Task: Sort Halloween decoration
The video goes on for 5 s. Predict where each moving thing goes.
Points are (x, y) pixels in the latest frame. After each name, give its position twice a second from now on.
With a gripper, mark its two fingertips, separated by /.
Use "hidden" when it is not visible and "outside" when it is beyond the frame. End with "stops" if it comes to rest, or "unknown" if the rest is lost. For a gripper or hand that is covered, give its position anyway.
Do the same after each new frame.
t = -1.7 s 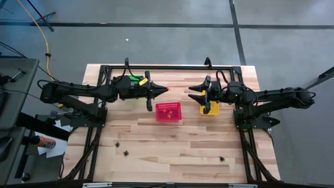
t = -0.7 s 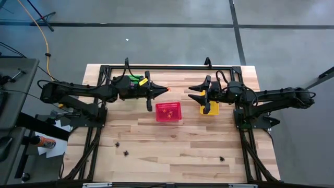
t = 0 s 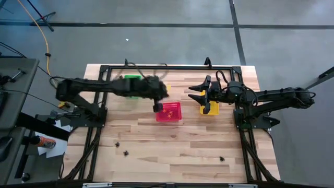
robot's left gripper: (169, 97)/(169, 97) (170, 114)/(170, 114) (168, 110)/(168, 111) (170, 107)/(170, 112) (164, 82)/(165, 88) (164, 87)/(164, 92) (161, 84)/(162, 90) (127, 70)/(131, 72) (115, 74)/(119, 72) (116, 76)/(118, 73) (122, 82)/(124, 79)
robot's right gripper: (188, 95)/(189, 88) (188, 94)/(189, 88) (188, 94)/(189, 88) (188, 95)/(189, 88) (188, 94)/(189, 88) (189, 93)/(189, 86) (189, 93)/(189, 87) (189, 89)/(190, 83) (191, 81)/(194, 76) stops

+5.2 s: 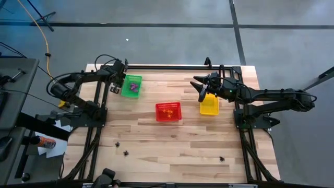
robot's left gripper: (123, 82)/(124, 79) (121, 84)/(121, 83) (120, 84)/(120, 84) (117, 81)/(117, 81) (117, 82)/(117, 81) (117, 83)/(118, 79) (118, 84)/(121, 80) (119, 88)/(122, 86) (121, 87)/(121, 86) (117, 82)/(120, 82) (121, 81)/(125, 81)

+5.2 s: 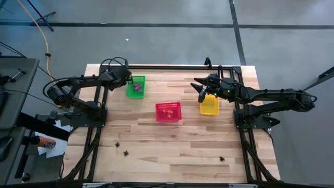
orange toy spider: hidden hidden hidden hidden hidden hidden hidden hidden hidden (133, 87) (149, 86)
robot's left gripper: (120, 80)/(121, 80) (121, 80)/(121, 80) (118, 87)/(118, 87) (118, 95)/(118, 95) (118, 95)/(118, 95) (115, 99)/(119, 99) (117, 99)/(123, 100) (120, 101)/(120, 101) (125, 99)/(125, 99) (134, 84)/(134, 84) (151, 83)/(151, 83)

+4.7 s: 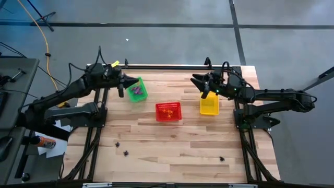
orange toy spider: (138, 83) (156, 89) (159, 90) (161, 91) hidden hidden hidden (171, 112) stops
robot's left gripper: (139, 80)/(139, 80) (157, 87)/(157, 87) (158, 89)/(158, 89) (170, 98)/(170, 98) (170, 110)/(170, 110) (169, 113)/(169, 113) (170, 113)/(170, 114) (167, 108)/(168, 112) (162, 99)/(164, 104) (157, 93)/(159, 98) (156, 90)/(158, 94)
robot's right gripper: (190, 78)/(192, 75) (189, 90)/(189, 84) (189, 92)/(189, 86) (189, 87)/(190, 81) (190, 87)/(190, 81) (189, 88)/(190, 82) (189, 88)/(190, 82) (189, 88)/(190, 82) (189, 88)/(190, 82) (189, 87)/(190, 82) (189, 84)/(191, 78)

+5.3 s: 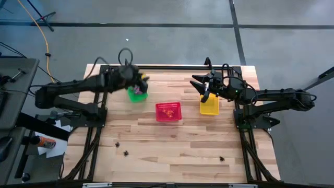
robot's left gripper: (145, 73)/(149, 76) (134, 70)/(137, 71) (125, 77)/(128, 76) (124, 76)/(127, 75) (125, 77)/(128, 76) (125, 77)/(128, 76) (124, 80)/(127, 79) (124, 81)/(126, 80) (127, 81)/(127, 81) (124, 75)/(124, 75) (137, 67)/(137, 67)

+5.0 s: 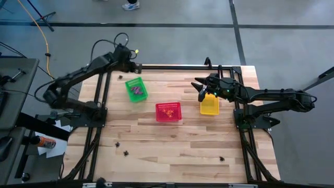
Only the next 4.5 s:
orange toy spider: hidden (152, 77) (151, 93) (150, 96) (152, 95) (156, 96) hidden hidden hidden (168, 113)
robot's left gripper: (137, 67)/(137, 67) (153, 79)/(153, 79) (151, 99)/(151, 99) (151, 96)/(151, 96) (152, 97)/(152, 97) (164, 101)/(164, 101) (170, 110)/(170, 110) (168, 113)/(168, 113) (168, 112)/(168, 114) (165, 93)/(166, 101)
robot's right gripper: (191, 83)/(195, 78) (189, 85)/(192, 81) (189, 98)/(188, 92) (189, 104)/(188, 97) (189, 103)/(188, 96) (190, 97)/(190, 91) stops

